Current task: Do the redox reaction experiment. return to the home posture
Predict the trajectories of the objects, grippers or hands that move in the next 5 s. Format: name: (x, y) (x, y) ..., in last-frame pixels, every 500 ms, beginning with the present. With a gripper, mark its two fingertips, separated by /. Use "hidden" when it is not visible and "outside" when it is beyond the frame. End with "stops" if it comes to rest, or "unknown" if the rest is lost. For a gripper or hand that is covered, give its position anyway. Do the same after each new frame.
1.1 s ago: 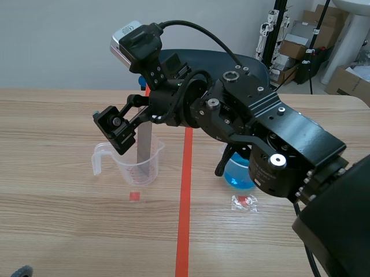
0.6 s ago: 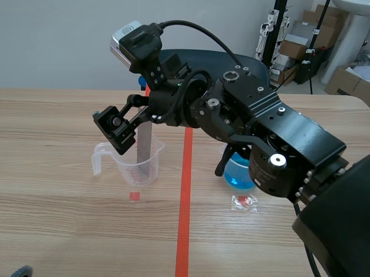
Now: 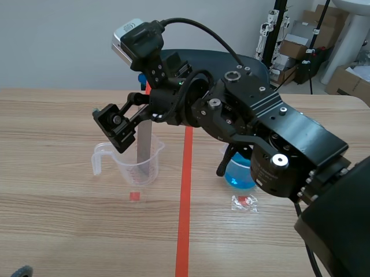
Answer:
metal spatula with red handle: (145, 133) (153, 133) stops
robot's left gripper: outside/(20, 271) outside/(19, 269) (6, 166)/(57, 198) (39, 142)/(90, 176) (40, 140)/(91, 183) (34, 155)/(81, 208) (33, 140)/(81, 198) (33, 143)/(84, 196) (16, 129)/(76, 174) (29, 137)/(98, 189) (30, 136)/(97, 187)
robot's right gripper: (97, 108)/(140, 79) (105, 93)/(149, 60) (119, 104)/(166, 63) (174, 112)/(223, 78) (209, 136)/(261, 96) (231, 152)/(289, 109) (263, 148)/(329, 111) (282, 131)/(354, 94) (275, 120)/(349, 81) (301, 116)/outside (286, 129)/(349, 85)

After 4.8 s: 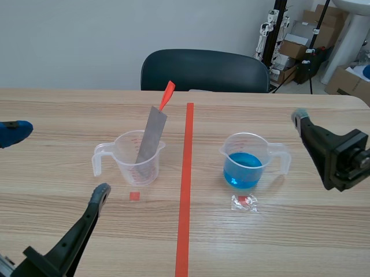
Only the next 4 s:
robot's left gripper: (30, 136)/(99, 188) (30, 136)/(97, 187) (30, 136)/(97, 186) (30, 136)/(97, 186) (30, 136)/(97, 186) (29, 133)/(97, 184) (26, 126)/(97, 180) stops
robot's right gripper: (301, 108)/(369, 70) (272, 143)/(332, 98) stops

